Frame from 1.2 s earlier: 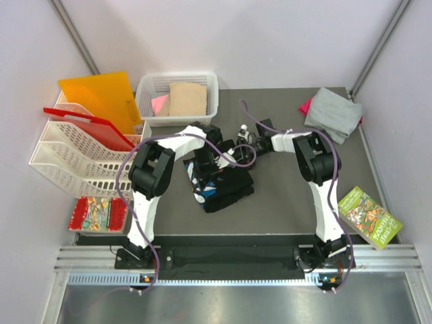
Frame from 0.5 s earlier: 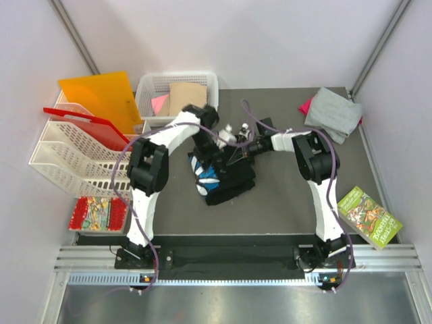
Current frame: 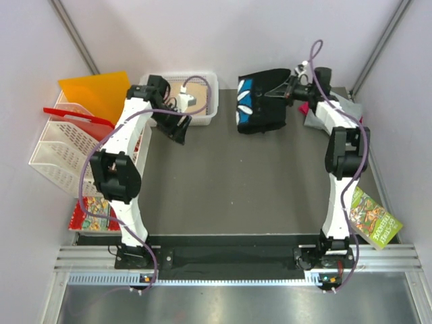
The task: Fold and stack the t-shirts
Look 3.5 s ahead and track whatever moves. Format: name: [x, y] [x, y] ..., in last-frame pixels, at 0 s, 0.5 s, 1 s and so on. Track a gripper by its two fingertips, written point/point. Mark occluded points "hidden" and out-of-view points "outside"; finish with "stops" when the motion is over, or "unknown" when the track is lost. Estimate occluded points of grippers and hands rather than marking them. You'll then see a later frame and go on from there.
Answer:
black t-shirt with blue and white print: [262, 101] [314, 101] [335, 102] [335, 111] [337, 116] stops
robot's left gripper: [175, 137]/[184, 144] [175, 150]/[183, 156] [175, 154]/[183, 159] [175, 157]/[183, 162] [176, 159]/[183, 164] [175, 159]/[183, 164] [170, 156]/[178, 161] [168, 132]/[184, 140]
robot's right gripper: [265, 96]/[266, 97] [318, 91]/[318, 92] [342, 99]/[343, 100] [344, 101]/[351, 111] [356, 120]/[370, 134] [345, 91]/[359, 107] [328, 105]/[339, 119] [300, 69]/[316, 81]

